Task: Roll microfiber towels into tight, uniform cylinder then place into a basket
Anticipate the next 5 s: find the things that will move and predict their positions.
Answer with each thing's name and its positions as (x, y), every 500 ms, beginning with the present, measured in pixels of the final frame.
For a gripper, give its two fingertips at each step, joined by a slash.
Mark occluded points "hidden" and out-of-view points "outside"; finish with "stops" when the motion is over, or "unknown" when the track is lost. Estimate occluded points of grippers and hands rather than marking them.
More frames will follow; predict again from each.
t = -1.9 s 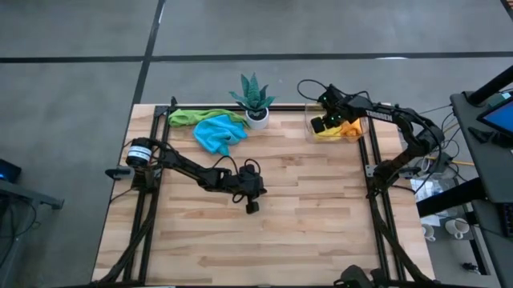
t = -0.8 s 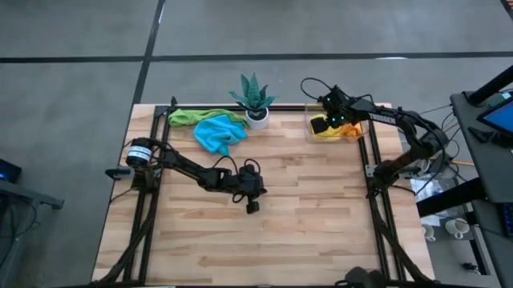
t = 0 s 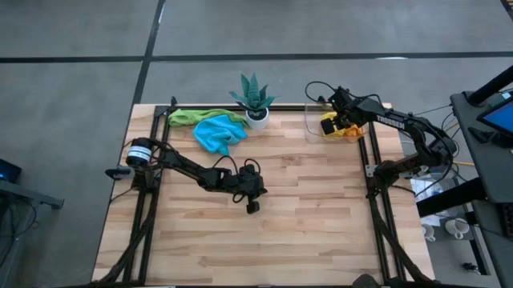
blue microfiber towel: (219, 133) (219, 133) (219, 133) (219, 133) (219, 133) (219, 133) (219, 133) (219, 133) (220, 131) (242, 167) (244, 170)
robot's left gripper: (267, 192)/(267, 192) (267, 192)/(267, 192) (267, 192)/(267, 192) (268, 191)/(268, 191) (258, 169)/(258, 169) (227, 144)/(227, 144) (218, 150)/(222, 155) (213, 142)/(220, 150) (215, 138)/(216, 139) (238, 147)/(238, 147) (238, 149)/(238, 149)
robot's right gripper: (339, 124)/(339, 124) (337, 127)/(341, 125) (336, 113)/(344, 111) (332, 129)/(332, 129) (328, 105)/(328, 105) (316, 152)/(316, 152) (301, 163)/(301, 163) (291, 164)/(291, 164) (294, 162)/(294, 162) (294, 163)/(294, 163) (283, 176)/(286, 168)

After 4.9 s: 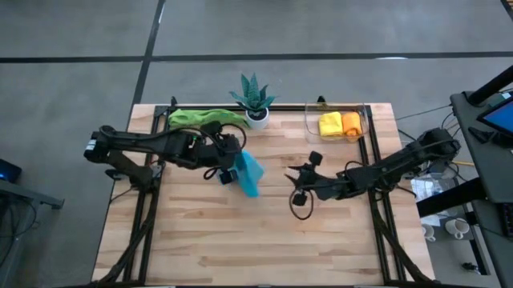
blue microfiber towel: (243, 170) (250, 170) (251, 156) (269, 158) (269, 162) (265, 163) (268, 164) (269, 169) (268, 172) (273, 178) (273, 181)
robot's left gripper: (236, 149)/(236, 149) (250, 148)/(250, 148) (249, 133)/(249, 133) (266, 139)/(266, 139) (264, 141)/(264, 141) (270, 143)/(270, 143) (272, 144)/(272, 144) (268, 146)/(268, 146) (256, 151)/(256, 151) (247, 162)/(247, 162) (251, 170)/(251, 170)
robot's right gripper: (285, 173)/(288, 167) (266, 182)/(269, 171) (269, 185)/(272, 175) (268, 188)/(271, 178) (275, 179)/(279, 170) (274, 179)/(279, 170) (275, 175)/(279, 166) (280, 171)/(286, 164) (287, 168)/(294, 160) (297, 162)/(306, 154) (288, 173)/(294, 163)

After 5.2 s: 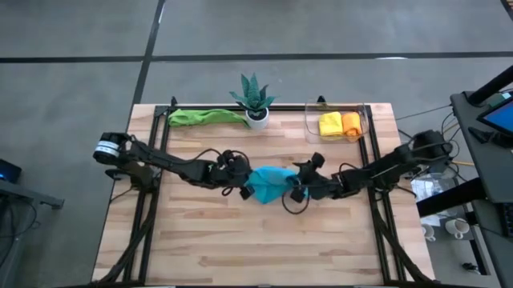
blue microfiber towel: (271, 182) (273, 179) (272, 179) (272, 178) (272, 178) (272, 178) (272, 178) (272, 178) (271, 176) (273, 168) (277, 153)
robot's left gripper: (253, 171)/(253, 171) (242, 171)/(242, 171) (237, 171)/(237, 171) (239, 171)/(239, 171) (238, 171)/(238, 171) (238, 171)/(238, 171) (238, 171)/(238, 171) (238, 171)/(238, 171) (239, 171)/(239, 171) (241, 149)/(241, 149) (238, 131)/(243, 139)
robot's right gripper: (286, 174)/(292, 164) (289, 162)/(297, 157) (286, 173)/(291, 164) (278, 174)/(278, 164) (276, 168)/(276, 162) (277, 171)/(277, 166) (280, 171)/(279, 163) (277, 168)/(277, 161) (278, 163)/(278, 163) (291, 146)/(291, 146) (302, 130)/(302, 130)

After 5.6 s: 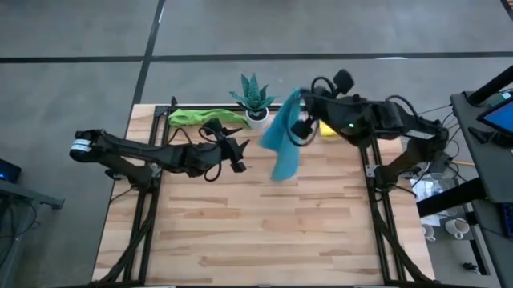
blue microfiber towel: (283, 135) (274, 147) (290, 153) (286, 153) (278, 150) (278, 147) (276, 145) (274, 138) (266, 142) (255, 150) (244, 158)
robot's left gripper: (243, 129)/(249, 139) (247, 143)/(251, 153) (249, 151)/(254, 161) (261, 160)/(264, 170) (263, 163)/(266, 174) (292, 159)/(295, 165) (298, 152)/(298, 152) (269, 149)/(269, 149) (233, 129)/(233, 129) (233, 146)/(233, 146) (228, 151)/(228, 151)
robot's right gripper: (299, 90)/(299, 90) (295, 117)/(295, 117) (310, 114)/(310, 113) (285, 119)/(285, 118) (287, 107)/(287, 107) (283, 109)/(283, 109) (284, 109)/(284, 109) (292, 108)/(292, 108) (297, 118)/(297, 118) (283, 155)/(283, 155) (261, 114)/(261, 114)

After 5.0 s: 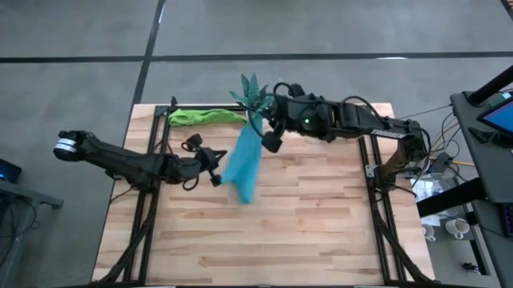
blue microfiber towel: (244, 158) (246, 153) (247, 153) (253, 149) (262, 146) (262, 146) (262, 146) (262, 146) (258, 145) (250, 138) (238, 127)
robot's left gripper: (228, 151)/(228, 151) (223, 148)/(223, 148) (214, 140)/(214, 140) (207, 131)/(212, 136) (224, 146)/(230, 156) (246, 154)/(252, 162) (247, 151)/(254, 158) (250, 154)/(250, 155) (242, 149)/(242, 149) (210, 124)/(210, 124) (206, 99)/(206, 99)
robot's right gripper: (261, 114)/(261, 114) (264, 119)/(264, 118) (265, 116)/(265, 116) (266, 115)/(266, 115) (265, 115)/(266, 115) (266, 115)/(266, 115) (266, 115)/(266, 115) (266, 115)/(266, 115) (270, 115)/(270, 115) (300, 108)/(300, 108) (312, 111)/(312, 111)

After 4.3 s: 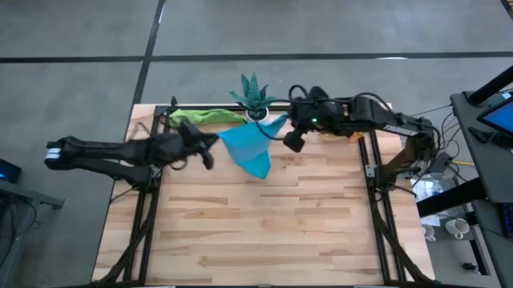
blue microfiber towel: (251, 144) (248, 129) (208, 130) (228, 128) (243, 135) (235, 133) (234, 133) (234, 133) (243, 129) (258, 122) (268, 116)
robot's left gripper: (222, 136)/(222, 136) (206, 105)/(206, 105) (205, 91)/(205, 91) (221, 96)/(221, 96) (223, 99)/(223, 99) (224, 99)/(224, 99) (224, 100)/(224, 100) (224, 100)/(224, 100) (221, 99)/(221, 99) (225, 105)/(225, 105) (220, 86)/(220, 86)
robot's right gripper: (288, 116)/(288, 116) (309, 104)/(309, 104) (312, 116)/(312, 116) (297, 129)/(297, 128) (276, 151)/(278, 143) (260, 149)/(264, 140) (254, 141)/(259, 131) (255, 144)/(258, 138) (267, 136)/(267, 136) (307, 114)/(307, 114) (317, 101)/(318, 101)

